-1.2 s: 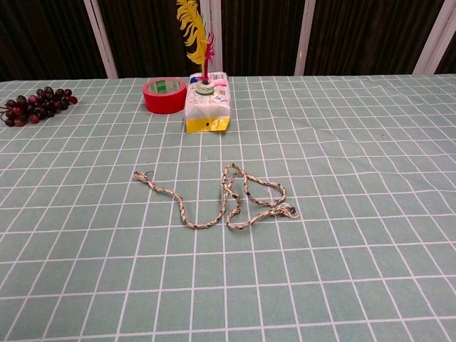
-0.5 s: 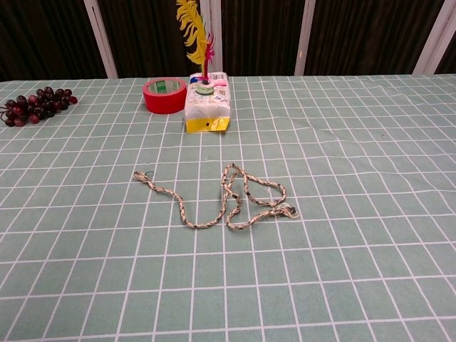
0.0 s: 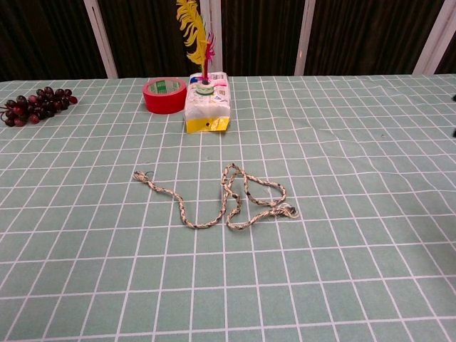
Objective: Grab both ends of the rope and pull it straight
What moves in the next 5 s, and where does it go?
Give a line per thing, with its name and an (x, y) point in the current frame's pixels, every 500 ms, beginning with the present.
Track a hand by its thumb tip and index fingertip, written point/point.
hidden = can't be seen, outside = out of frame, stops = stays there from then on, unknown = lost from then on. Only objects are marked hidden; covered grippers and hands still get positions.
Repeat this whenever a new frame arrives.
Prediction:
left robot hand: outside outside outside outside outside outside outside outside (89, 165)/(103, 142) (143, 188)/(152, 174) (157, 189)/(163, 181)
right robot hand: (455, 171)/(455, 135) (346, 197)/(328, 169) (280, 210)/(272, 192) (268, 221)/(265, 207) (261, 222)/(259, 209) (259, 222)/(258, 212) (258, 223)/(259, 217) (267, 211)/(268, 205) (282, 209)/(283, 203) (301, 196)/(301, 190) (307, 194)/(308, 189)

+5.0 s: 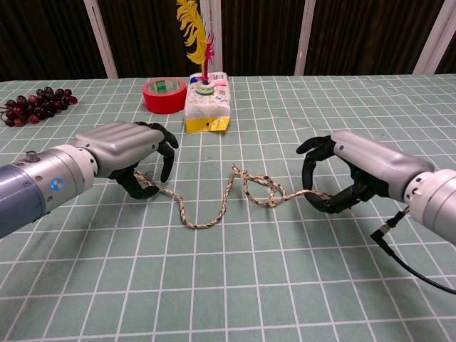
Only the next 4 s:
braided beige rope: (234, 194) (235, 194) (237, 194) (240, 184) (239, 171) (229, 161) (229, 159) (228, 181) (227, 194)
left robot hand: (157, 189)/(163, 181) (158, 192)/(163, 186) (159, 193)/(162, 188) (144, 175)/(147, 170) (75, 141)/(78, 136) (1, 124)/(4, 118) outside (0, 188)/(0, 181) outside
right robot hand: (307, 194)/(308, 189) (310, 194)/(311, 188) (313, 193)/(313, 188) (333, 177)/(333, 172) (396, 147)/(397, 142) (449, 135)/(450, 128) outside outside outside

